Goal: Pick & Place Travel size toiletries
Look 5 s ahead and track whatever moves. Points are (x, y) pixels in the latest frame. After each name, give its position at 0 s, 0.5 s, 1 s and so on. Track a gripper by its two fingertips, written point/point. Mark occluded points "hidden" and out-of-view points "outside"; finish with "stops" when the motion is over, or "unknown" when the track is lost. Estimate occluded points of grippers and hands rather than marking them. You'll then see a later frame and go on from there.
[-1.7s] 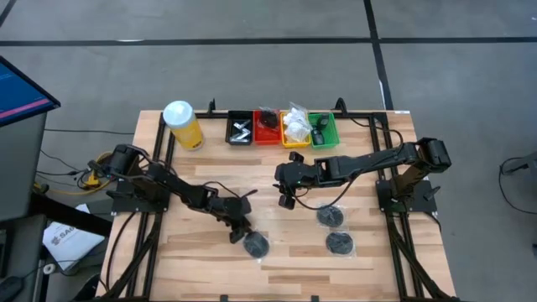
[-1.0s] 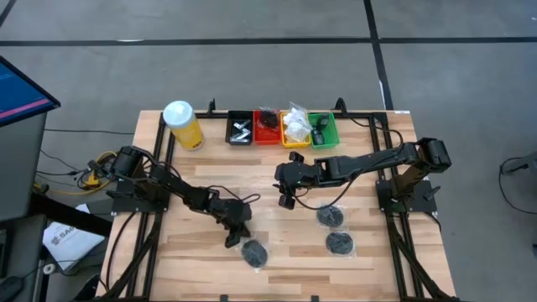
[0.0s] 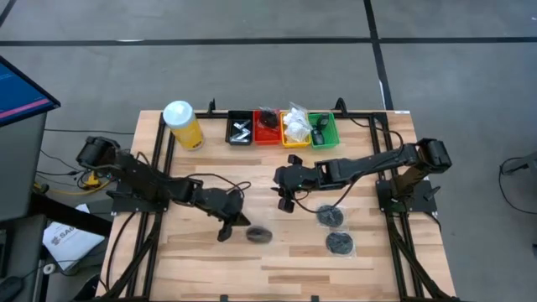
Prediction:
black round pad in clear wrapper: (258, 235) (259, 218) (252, 211) (245, 215) (245, 215) (245, 215) (246, 215) (249, 214) (249, 213) (249, 208) (252, 194)
robot's left gripper: (250, 225)/(250, 225) (252, 212)/(252, 212) (255, 203)/(255, 203) (252, 204)/(252, 205) (237, 207)/(238, 210) (232, 207)/(233, 210) (233, 209)/(234, 212) (237, 209)/(237, 211) stops
robot's right gripper: (272, 188)/(274, 181) (264, 201)/(265, 193) (258, 210)/(257, 202) (259, 210)/(259, 203) (261, 208)/(261, 201) (262, 207)/(262, 200) (265, 205)/(265, 198) (263, 204)/(263, 198) (259, 206)/(259, 200) (259, 204)/(259, 204) (260, 193)/(260, 193)

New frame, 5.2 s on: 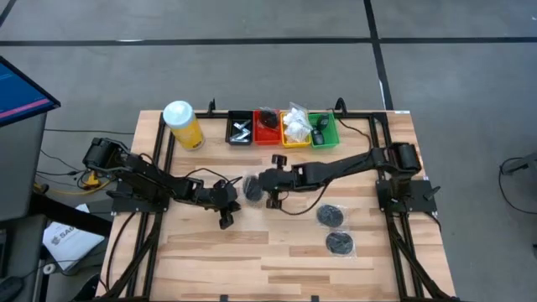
black round pad in clear wrapper: (253, 189) (259, 158) (265, 130) (268, 116) (269, 114) (269, 116) (268, 124) stops
robot's right gripper: (263, 181)/(263, 181) (269, 152)/(269, 152) (275, 126)/(275, 126) (279, 113)/(279, 113) (279, 111)/(279, 111) (278, 111)/(279, 111) (275, 116)/(280, 108) (274, 118)/(281, 108) (265, 138)/(269, 130) (267, 168)/(269, 160) (293, 196)/(295, 189)

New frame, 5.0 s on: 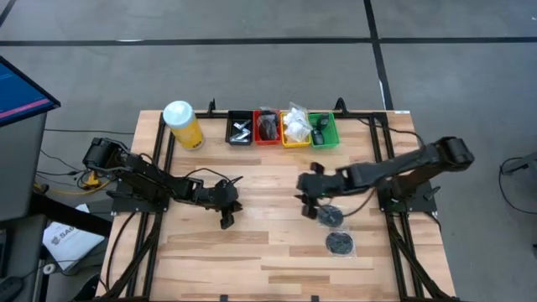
black round pad in clear wrapper: (330, 216) (330, 216) (330, 216) (330, 216) (330, 216) (329, 217) (325, 217) (312, 211) (300, 206) (291, 208) (287, 208)
robot's left gripper: (242, 206)/(242, 209) (243, 206)/(243, 209) (243, 206)/(244, 209) (243, 206)/(244, 209) (244, 206)/(244, 209) (244, 206)/(244, 209) (245, 206)/(246, 208) (255, 204)/(255, 207) (266, 196)/(265, 200) (273, 185)/(272, 192) (280, 193)/(279, 201)
robot's right gripper: (293, 196)/(295, 189) (332, 204)/(334, 198) (344, 206)/(349, 199) (345, 210)/(350, 203) (342, 213)/(347, 207) (345, 213)/(346, 212) (342, 211)/(342, 211) (327, 205)/(327, 205) (314, 207)/(314, 207) (305, 208)/(305, 208) (301, 208)/(301, 208)

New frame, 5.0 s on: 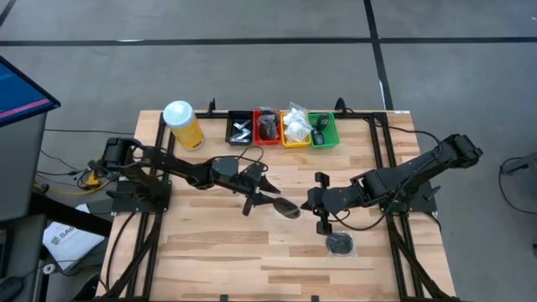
black round pad in clear wrapper: (287, 208) (286, 206) (284, 206) (282, 196) (276, 173) (270, 151) (265, 132) stops
robot's left gripper: (280, 193)/(279, 201) (282, 198)/(280, 205) (281, 201)/(281, 202) (281, 200)/(281, 201) (276, 181)/(276, 182) (267, 147)/(268, 148) (259, 131)/(260, 132) (261, 131)/(262, 132) stops
robot's right gripper: (301, 208)/(301, 208) (300, 203)/(300, 203) (300, 202)/(300, 202) (300, 200)/(300, 199) (302, 193)/(304, 185) stops

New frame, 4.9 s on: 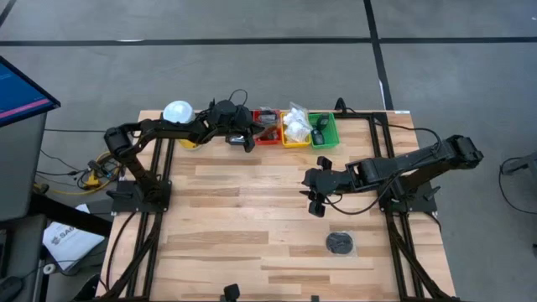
robot's left gripper: (264, 128)/(264, 129) (266, 129)/(267, 130) (266, 127)/(266, 129) (263, 122)/(265, 128) (261, 114)/(266, 122) (261, 127)/(264, 134) (264, 125)/(266, 132) (275, 145)/(277, 152) (285, 185)/(284, 193) (285, 210)/(282, 218) (283, 218)/(281, 227)
robot's right gripper: (300, 192)/(302, 185) (300, 192)/(302, 185) (300, 192)/(302, 185) (300, 192)/(302, 185) (300, 192)/(301, 185) (301, 193)/(303, 186) (301, 193)/(303, 186) (301, 193)/(303, 186) (316, 208)/(318, 201) (324, 233)/(326, 226) (328, 239)/(331, 233)

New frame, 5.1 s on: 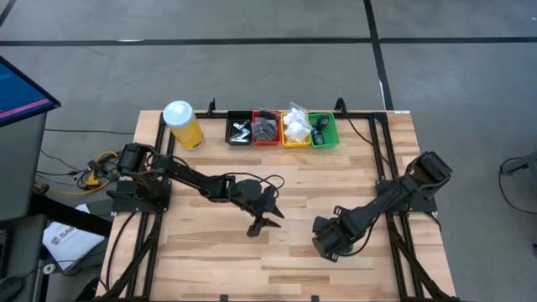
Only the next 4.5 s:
robot's right gripper: (329, 240)/(331, 233) (330, 240)/(332, 235) (331, 237)/(331, 236) (328, 234)/(328, 234) (328, 241)/(330, 233) (328, 244)/(332, 230) (331, 244)/(334, 236) (328, 237)/(328, 237) (306, 229)/(306, 229) (290, 233)/(290, 233)

